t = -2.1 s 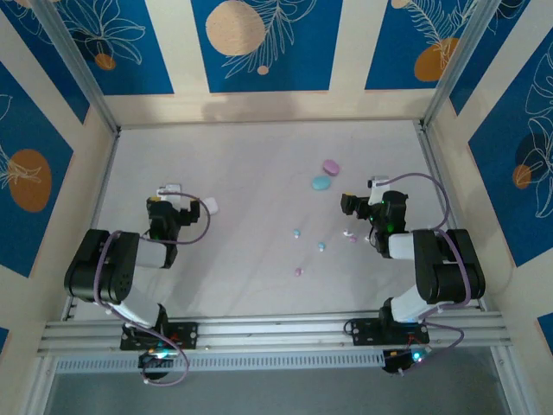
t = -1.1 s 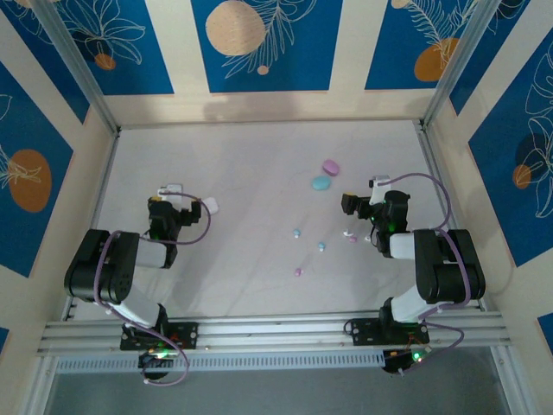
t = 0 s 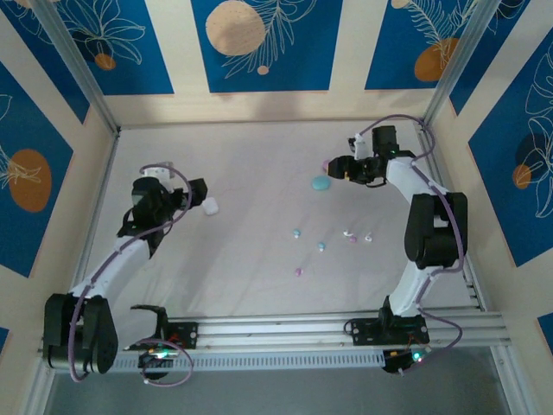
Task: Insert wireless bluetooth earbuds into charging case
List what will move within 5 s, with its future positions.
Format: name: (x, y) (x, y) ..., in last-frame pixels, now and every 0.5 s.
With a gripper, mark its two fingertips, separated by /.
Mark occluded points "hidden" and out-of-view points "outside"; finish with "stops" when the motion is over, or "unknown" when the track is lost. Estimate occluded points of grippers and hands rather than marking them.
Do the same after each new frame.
blue charging case: (321, 183) (321, 183) (321, 183) (320, 187) (318, 190) (317, 191) (317, 191) (315, 190) (302, 179) (289, 170) (290, 168)
robot's left gripper: (173, 184)/(200, 178) (184, 193)/(208, 186) (188, 191)/(211, 184) (224, 195)/(247, 193) (241, 194)/(264, 195) (241, 193)/(264, 194) (237, 191)/(261, 190) (230, 185)/(255, 183) (248, 179)/(264, 175) (269, 166)/(283, 164) (284, 167)/(293, 166)
robot's right gripper: (333, 171)/(348, 174) (318, 169)/(332, 171) (315, 171)/(330, 170) (316, 178)/(331, 176) (314, 185)/(329, 183) (315, 190)/(331, 184) (316, 189)/(329, 184) (317, 192)/(327, 188) (301, 176)/(309, 170) (290, 172)/(296, 162) (288, 172)/(293, 161)

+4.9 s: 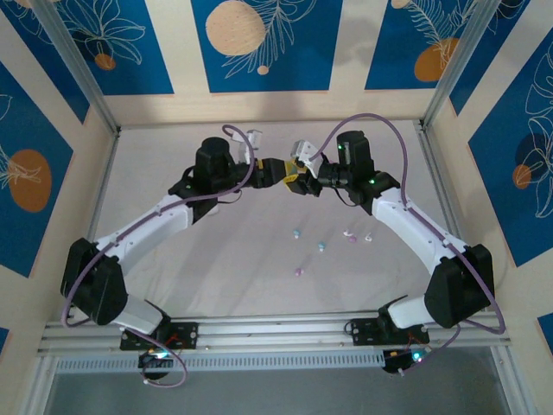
blue charging case: (289, 169) (293, 168) (291, 163) (291, 159) (291, 156) (292, 156) (295, 152) (295, 156) (290, 163) stops
robot's left gripper: (281, 165)/(292, 165) (290, 167)/(292, 166) (286, 160)/(288, 157) (288, 154)/(289, 151) (288, 154)/(289, 151) (289, 154)/(289, 151) (288, 155)/(290, 149) (265, 153)/(275, 163) (279, 166)/(287, 181) (283, 164)/(288, 178) (283, 161)/(289, 177)
robot's right gripper: (288, 172)/(293, 161) (291, 173)/(299, 158) (304, 166)/(315, 146) (298, 161)/(307, 142) (294, 157)/(303, 140) (292, 157)/(301, 140) (294, 152)/(299, 141) (298, 154)/(300, 144) (291, 163)/(291, 152) (291, 165)/(290, 155) (291, 169)/(290, 159)

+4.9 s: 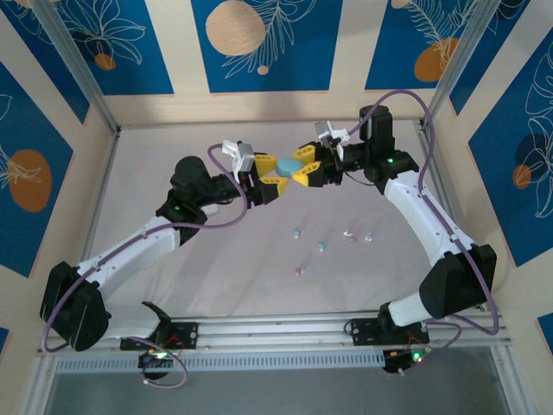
blue charging case: (289, 167) (289, 167) (289, 167) (289, 167) (289, 167) (289, 167) (289, 167) (291, 166) (290, 164) (283, 165) (278, 166)
robot's right gripper: (291, 168)/(290, 158) (290, 168)/(289, 158) (290, 167)/(289, 157) (290, 167)/(289, 157) (290, 167)/(289, 157) (290, 166)/(289, 156) (290, 168)/(289, 158) (292, 170)/(291, 157) (294, 151)/(296, 139) (297, 139)/(305, 128) (342, 154)/(357, 165)

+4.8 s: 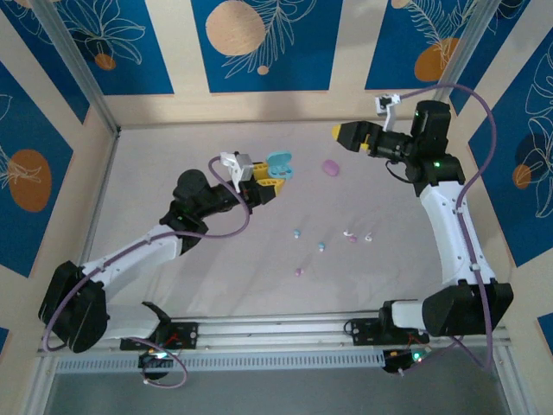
blue earbud: (321, 246) (321, 246) (321, 246) (321, 246) (319, 247) (315, 247) (311, 248) (310, 248) (310, 248) (311, 248) (311, 234)
robot's right gripper: (337, 125)/(355, 130) (327, 205)/(338, 210) (324, 234)/(335, 238) (322, 241)/(333, 243) (320, 243)/(329, 245) (315, 244)/(324, 245) (314, 240)/(324, 240) (313, 241)/(322, 240) stops

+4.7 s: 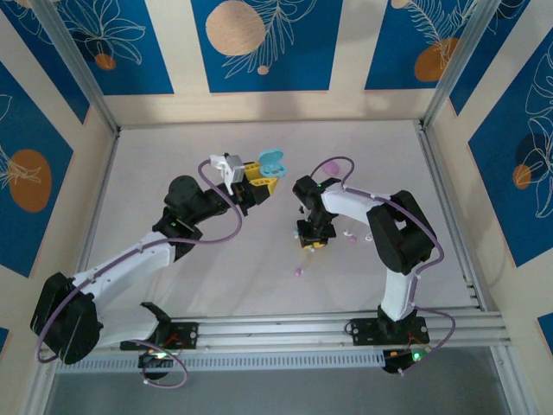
blue charging case: (272, 164) (273, 165) (274, 167) (276, 168) (278, 170) (281, 171) (283, 171) (286, 170) (286, 170) (286, 170) (281, 167)
blue earbud: (311, 248) (311, 224) (312, 200) (312, 176) (305, 173) (300, 172) (296, 174) (292, 176) (292, 176) (292, 176) (288, 171)
robot's left gripper: (271, 167)/(276, 175) (270, 166)/(275, 174) (269, 166)/(275, 174) (274, 171)/(280, 179) (277, 174)/(283, 181) (283, 174)/(287, 183) (284, 173)/(289, 182) (285, 173)/(289, 182) (285, 173)/(289, 182) (285, 172)/(289, 181) (280, 168)/(285, 177)
robot's right gripper: (313, 243)/(319, 242) (312, 215)/(317, 216) (310, 177)/(311, 179) (310, 169)/(311, 171) (305, 161)/(307, 164) (297, 164)/(299, 166) (294, 166)/(296, 167) (294, 166)/(297, 167) (294, 165)/(299, 166) (296, 162)/(302, 163) (336, 145)/(344, 148)

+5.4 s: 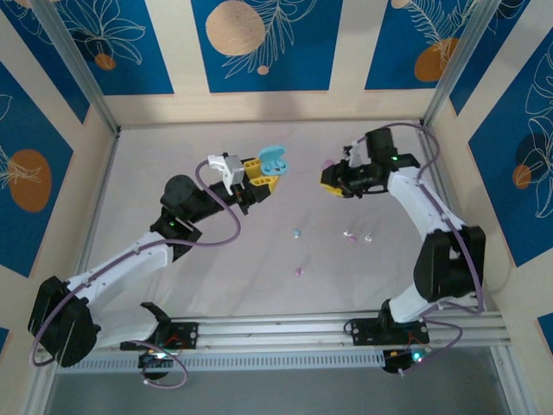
blue earbud: (296, 233) (296, 233) (296, 233) (295, 234) (292, 235) (290, 237) (289, 239) (289, 239) (290, 239) (295, 222) (304, 195)
robot's right gripper: (325, 182)/(332, 187) (305, 220)/(313, 222) (300, 227)/(308, 228) (298, 229)/(306, 230) (293, 229)/(301, 229) (291, 229)/(299, 229) (290, 232)/(298, 230) (289, 233)/(297, 231) (290, 235)/(297, 232) (292, 233)/(298, 231) (317, 186)/(322, 188)

